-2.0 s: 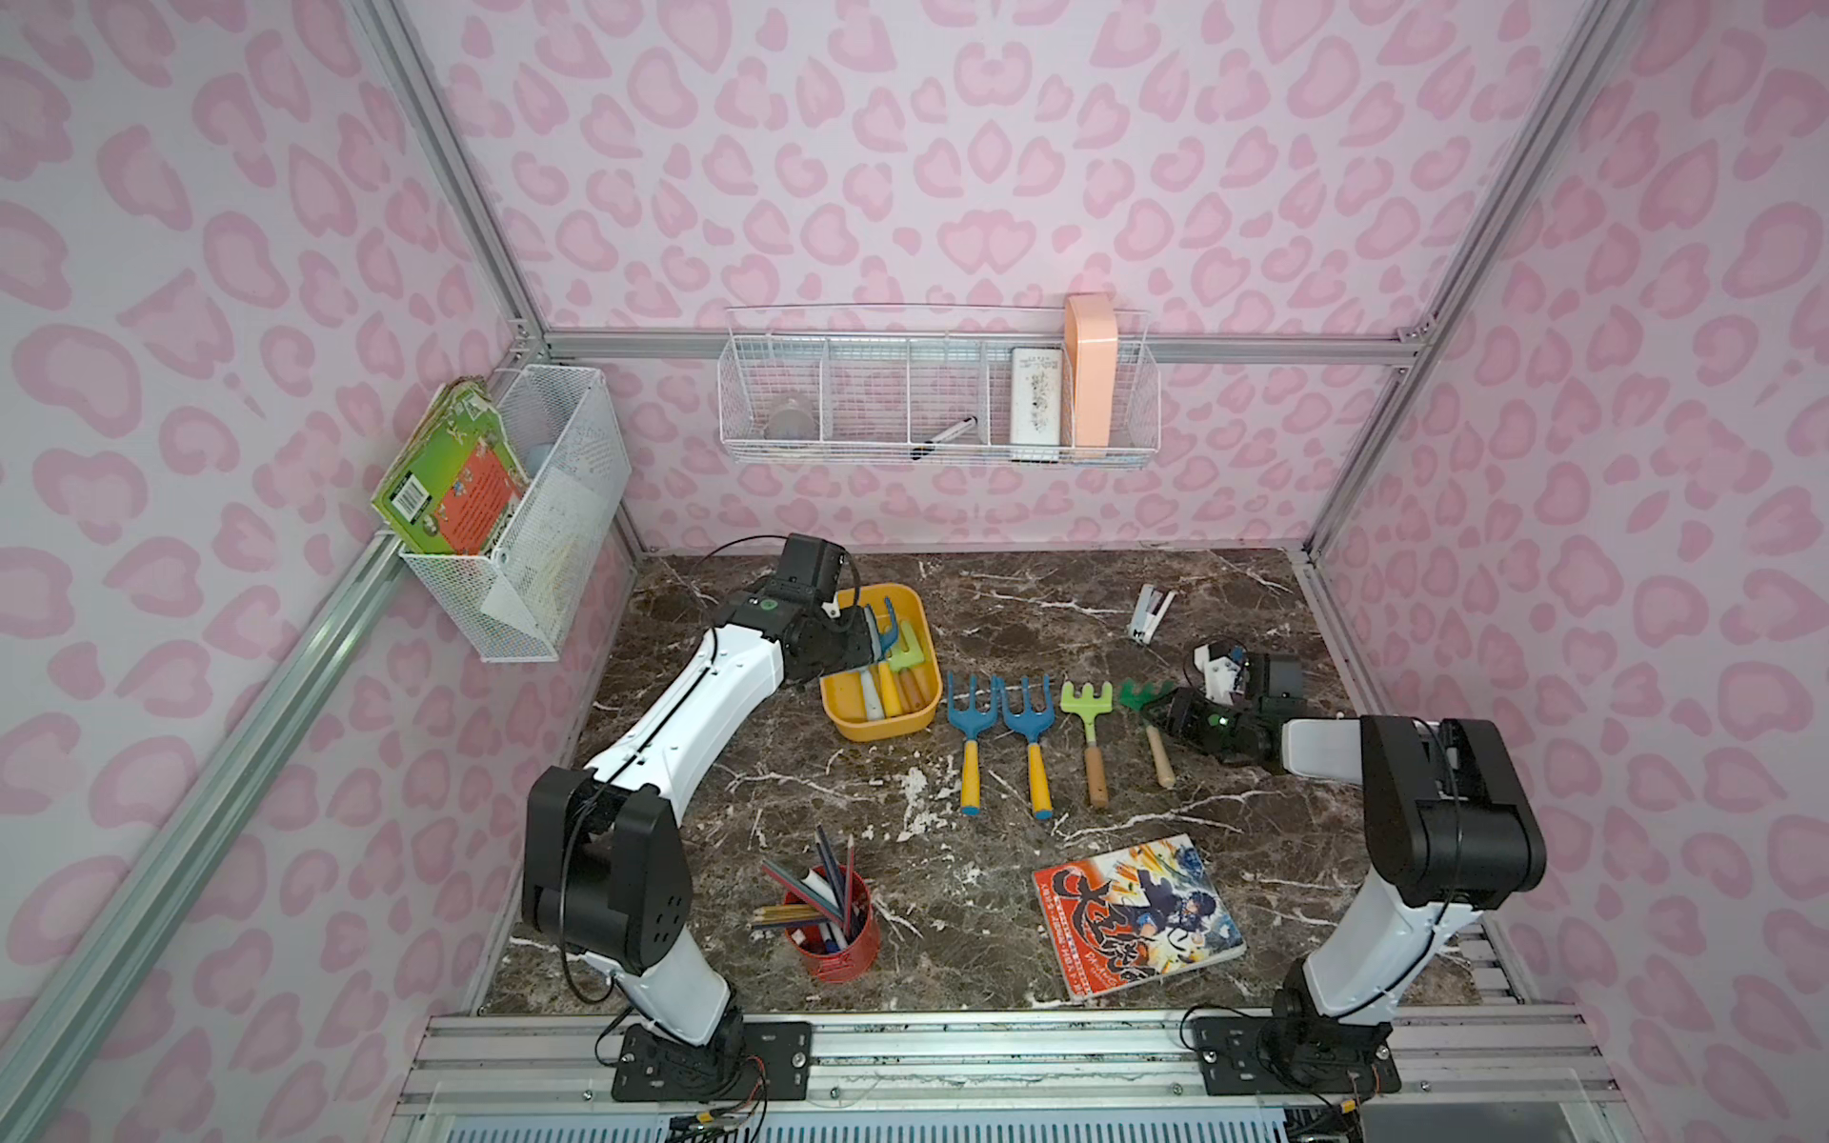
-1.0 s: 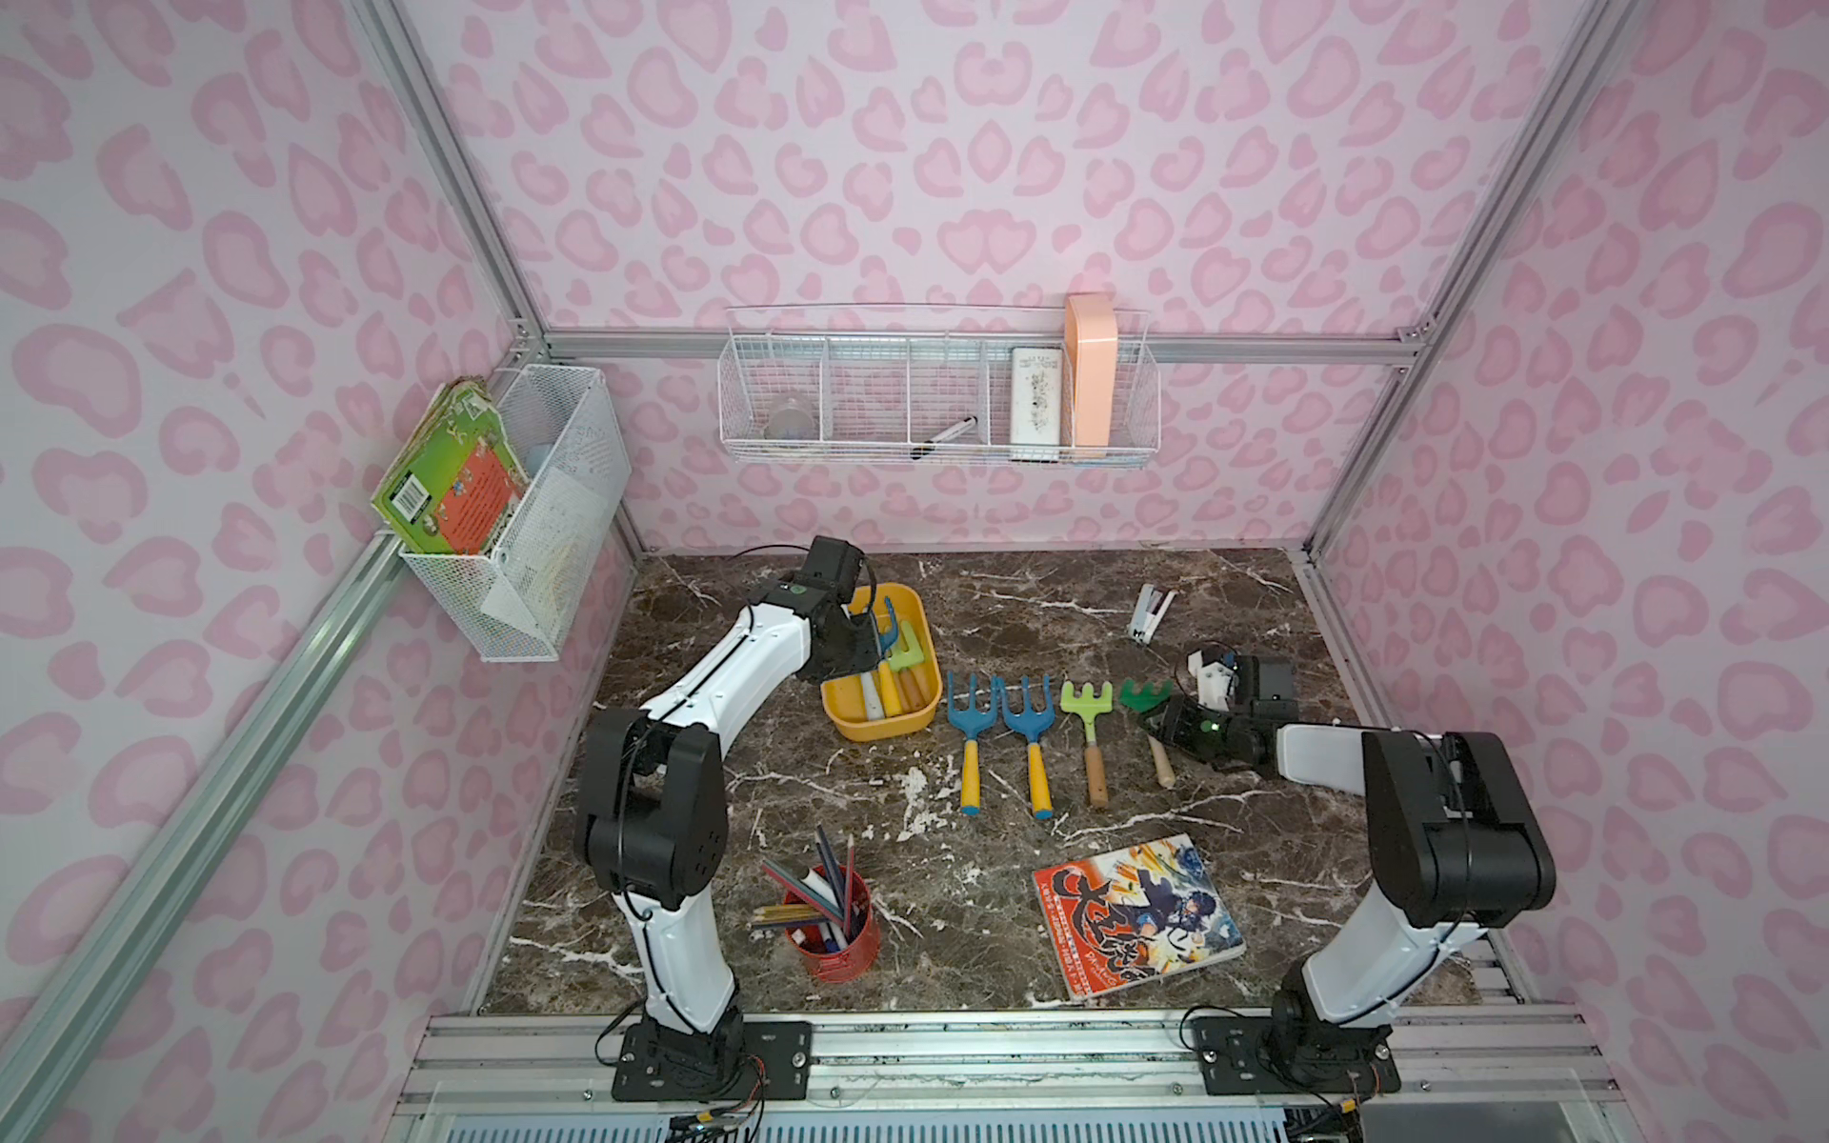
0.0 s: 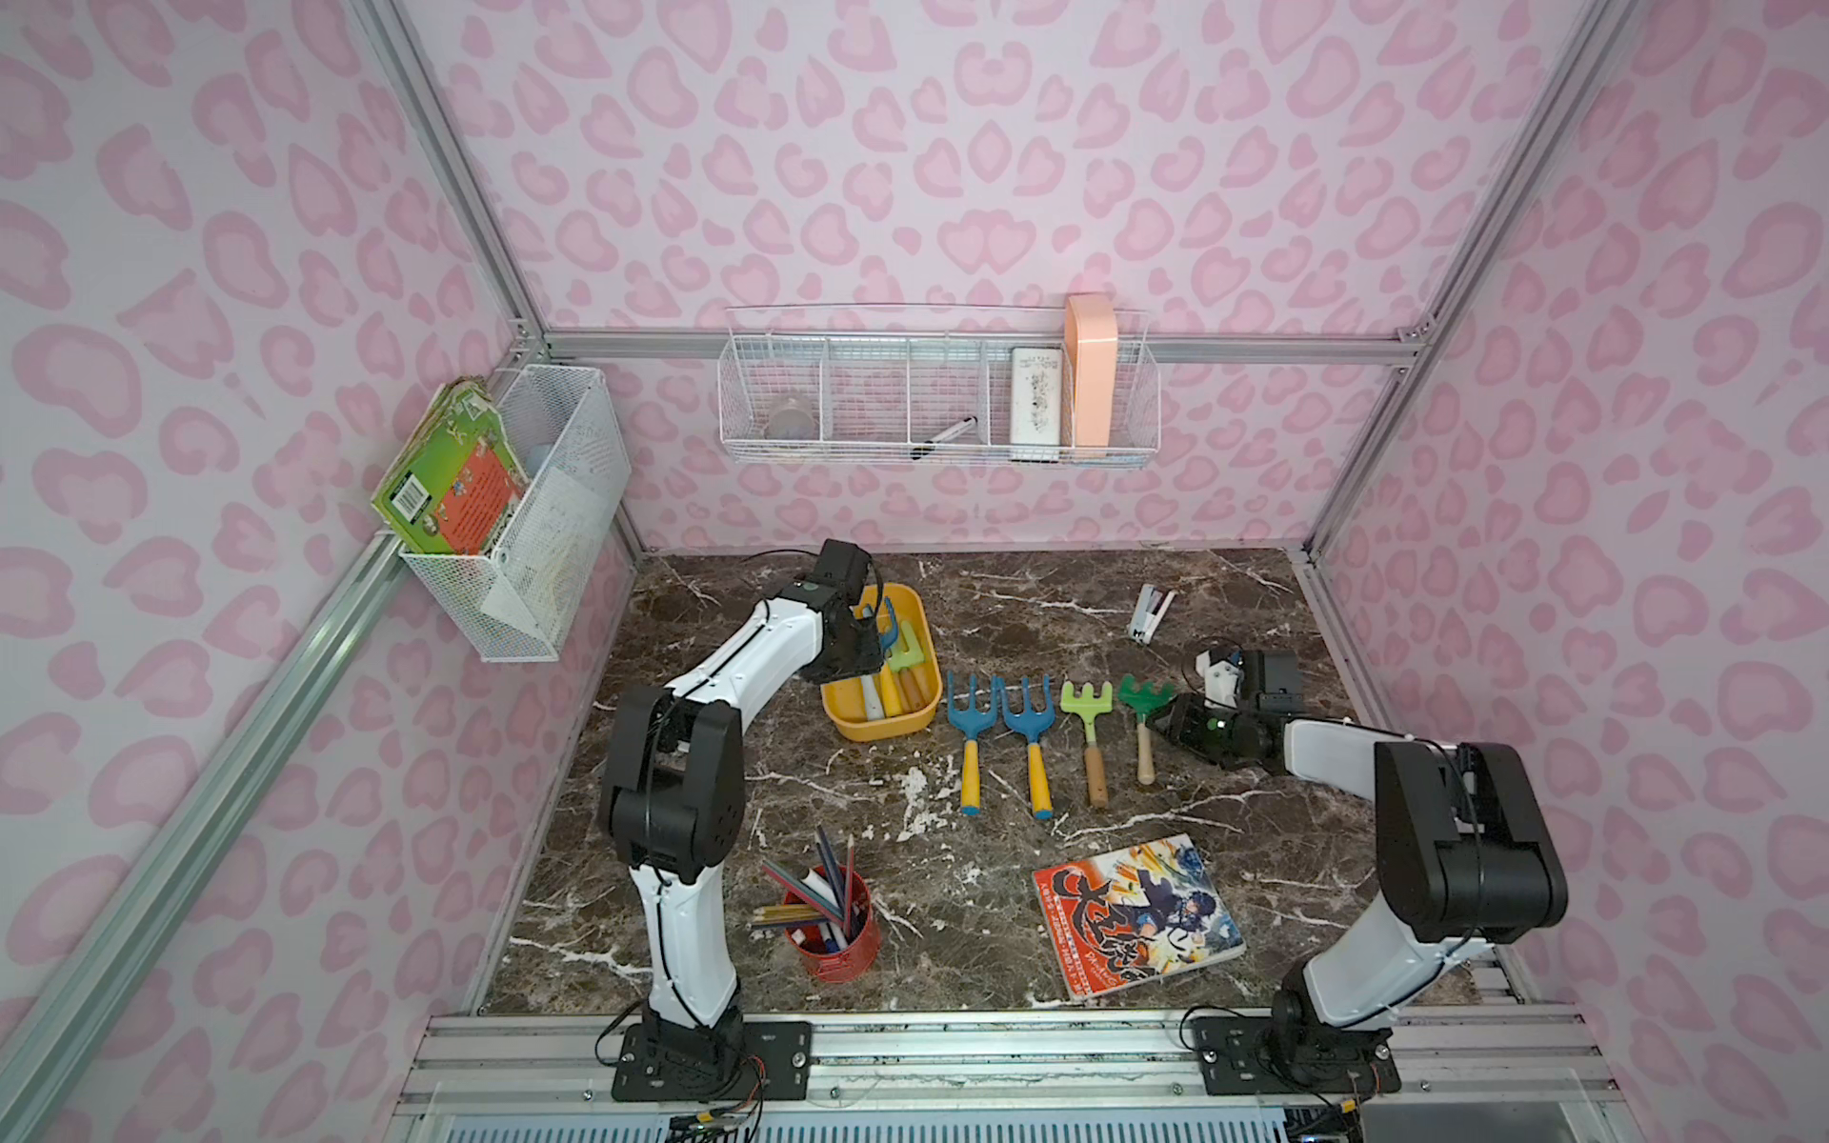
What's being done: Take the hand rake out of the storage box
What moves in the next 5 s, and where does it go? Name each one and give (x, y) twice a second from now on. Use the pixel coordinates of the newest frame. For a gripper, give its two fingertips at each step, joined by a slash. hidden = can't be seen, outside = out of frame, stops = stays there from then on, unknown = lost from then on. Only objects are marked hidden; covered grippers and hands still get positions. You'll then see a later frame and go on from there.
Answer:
pale blue hand fork: (866, 660) (866, 660) (866, 658) (906, 635) (954, 639) (961, 638) (1018, 650) (1180, 697) (1222, 740) (1208, 740) (1205, 740)
robot's left gripper: (839, 670)/(868, 663) (850, 684)/(874, 679) (854, 689)/(867, 686) (907, 660)/(920, 657) (954, 667)/(968, 665) (958, 668)/(972, 666) (949, 664)/(977, 662) (884, 649)/(913, 642) (865, 645)/(895, 637) stops
robot's right gripper: (1146, 721)/(1165, 731) (1153, 690)/(1175, 697) (1137, 685)/(1161, 691) (1026, 645)/(1051, 647) (969, 616)/(992, 619) (960, 618)/(968, 620) (997, 624)/(998, 625) (1181, 678)/(1182, 679) (1224, 723)/(1225, 724) (1210, 720)/(1211, 721) (1201, 723)/(1206, 726)

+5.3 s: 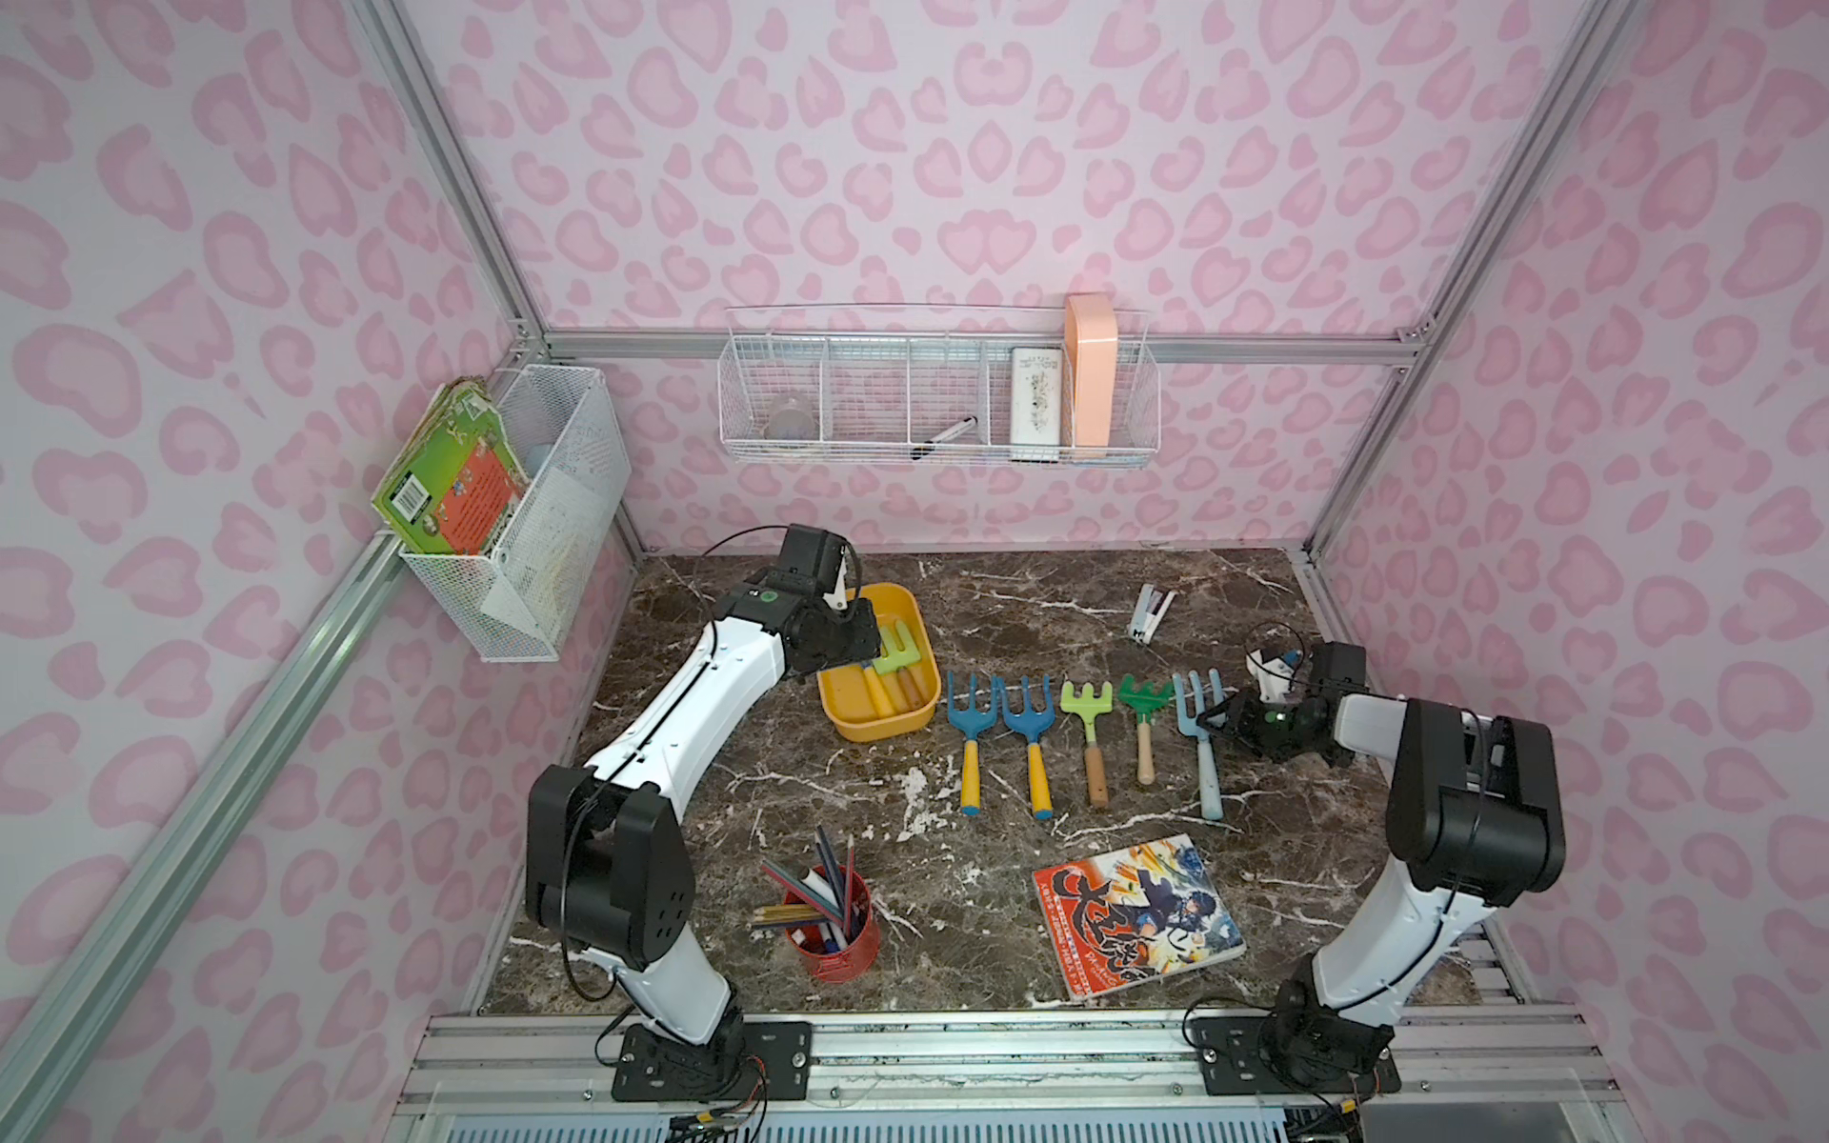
yellow storage box: (880, 663) (880, 663) (880, 663) (879, 663) (869, 662) (815, 664) (795, 668) stops
blue rake with yellow handle: (872, 660) (872, 660) (872, 660) (871, 660) (860, 660) (803, 662) (803, 644) (878, 679) (909, 724) (909, 742) (906, 749)
lime green rake with wooden handle: (897, 666) (897, 666) (900, 666) (905, 666) (897, 665) (843, 667) (824, 671) stops
robot's left gripper: (850, 647)/(880, 639) (846, 655)/(876, 648) (857, 673)/(885, 668) (858, 684)/(882, 679) (847, 685)/(859, 683) (783, 686)/(795, 684) (776, 657)/(790, 656) (890, 688)/(904, 687) (898, 743)/(911, 743) (898, 762)/(911, 762) (900, 766)/(914, 767)
robot's right gripper: (1199, 719)/(1208, 726) (1213, 711)/(1228, 720) (1175, 658)/(1199, 665) (1169, 659)/(1195, 665) (1159, 662)/(1185, 669) (1135, 655)/(1160, 659) (1125, 648)/(1150, 652) (1138, 652)/(1163, 656) stops

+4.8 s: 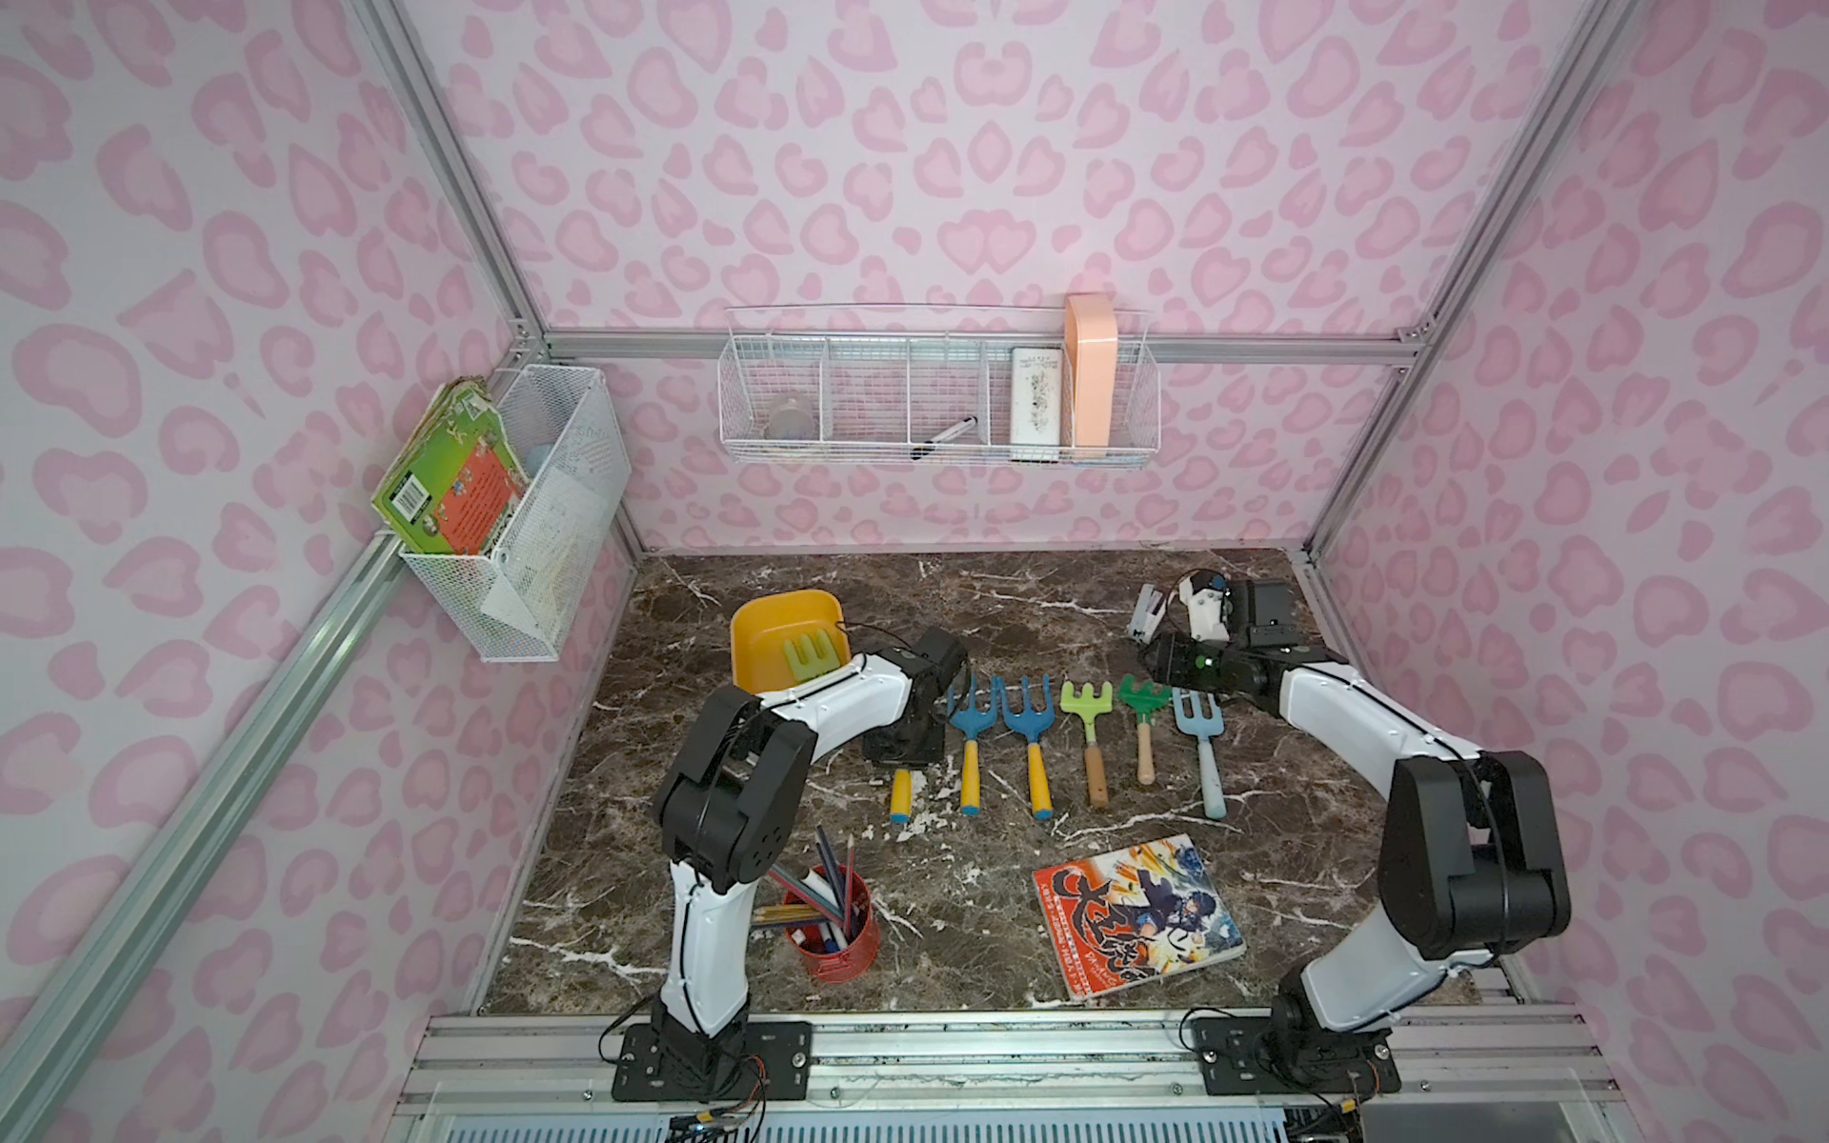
lime green rake with wooden handle: (817, 674) (817, 674) (817, 674) (817, 674) (817, 674) (812, 669) (803, 647) (851, 639) (915, 642) (922, 662) (892, 695)
robot's left gripper: (900, 766)/(914, 767) (897, 754)/(923, 755) (848, 672)/(878, 670) (822, 693)/(850, 687) (812, 701)/(839, 694) (813, 701)/(827, 697) (790, 682)/(805, 678) (831, 624)/(847, 621) (925, 666)/(942, 666) (920, 691)/(937, 691) (861, 732)/(877, 730)

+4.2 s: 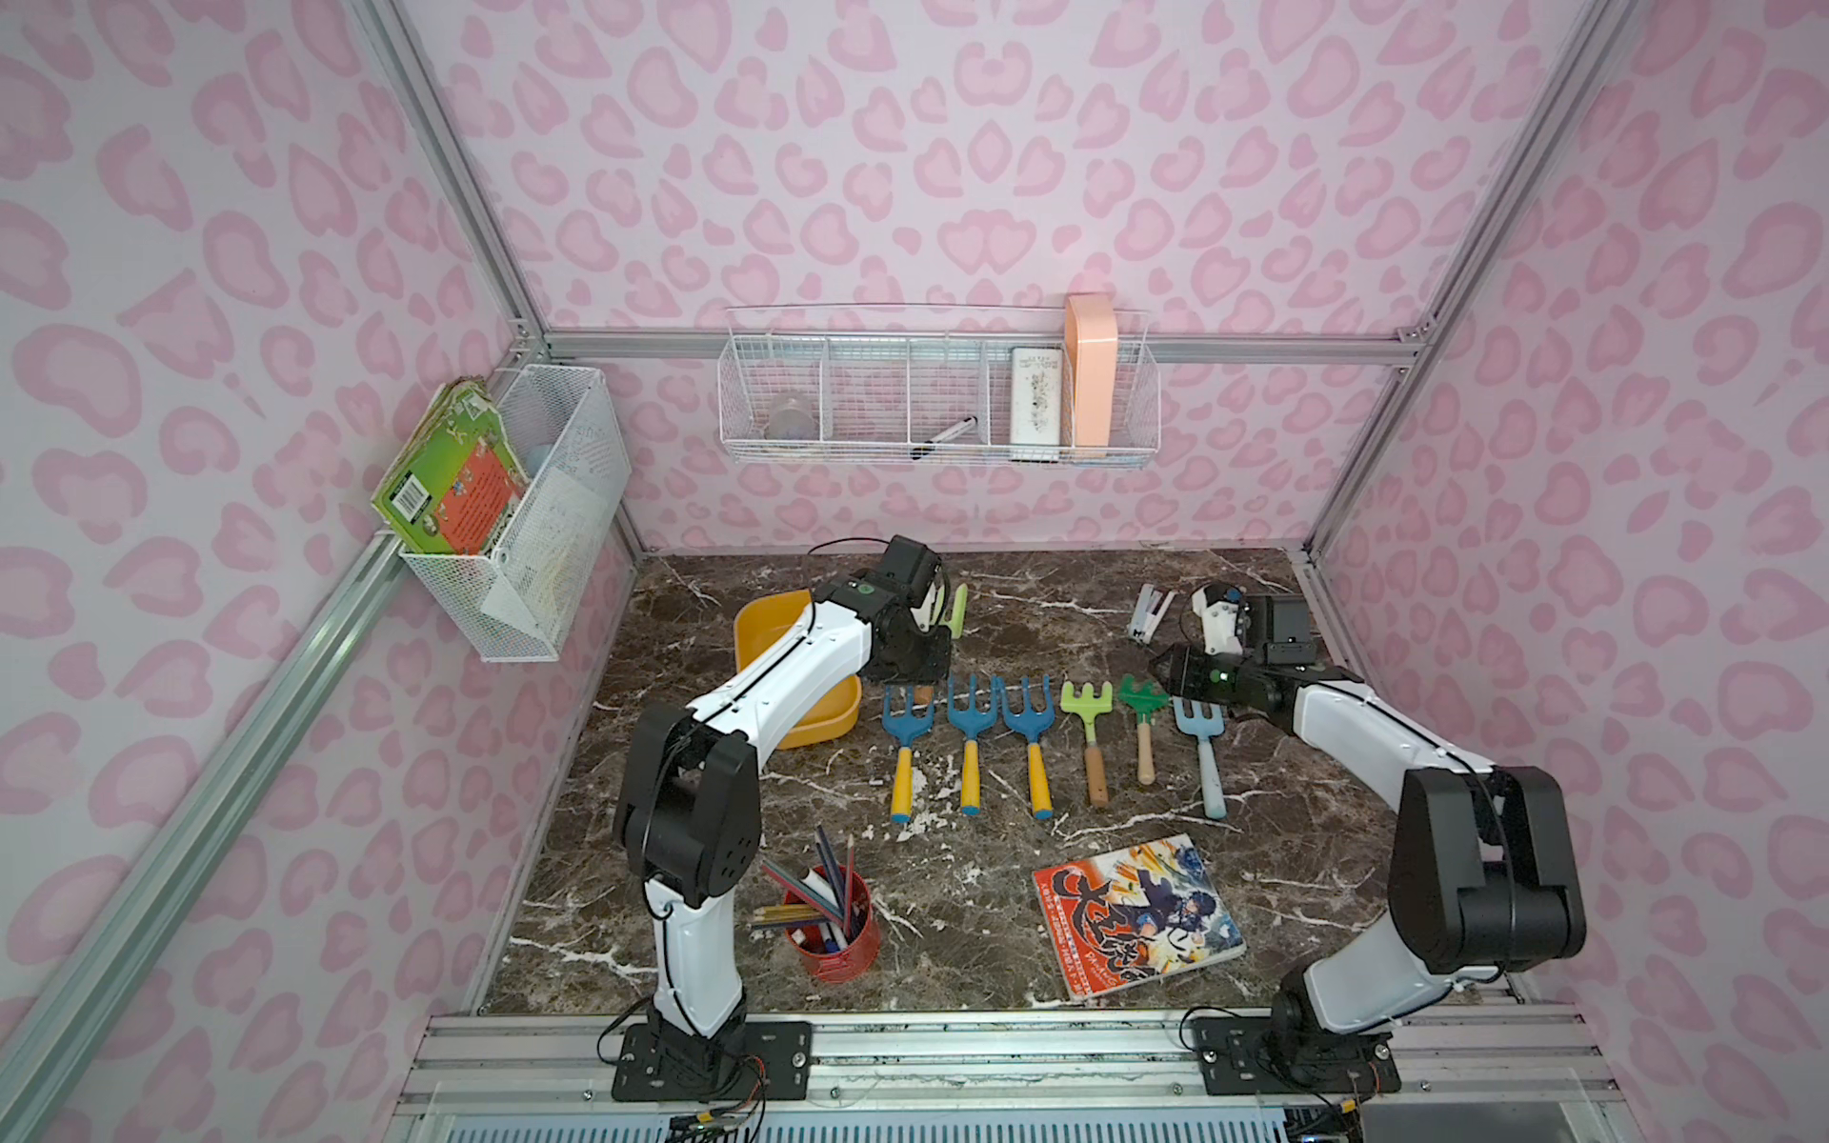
lime green rake with wooden handle: (940, 643) (910, 675) (879, 708) (849, 740) stops
robot's left gripper: (924, 673)/(941, 673) (900, 712)/(916, 711) (841, 735)/(857, 733) (840, 766)/(857, 765) (842, 775)/(859, 774) (838, 744)/(870, 742) (809, 667)/(859, 659) (759, 656)/(827, 640) (732, 663)/(800, 653) (741, 673)/(809, 671) (711, 684)/(783, 683)
robot's right gripper: (1150, 665)/(1176, 670) (1147, 667)/(1173, 672) (1142, 669)/(1168, 673) (1142, 670)/(1167, 674) (1148, 666)/(1174, 670) (1154, 662)/(1183, 666) (1153, 658)/(1191, 664) (1205, 642)/(1264, 660) (1235, 692)/(1304, 706) (1208, 706)/(1281, 709) (1225, 697)/(1300, 704)

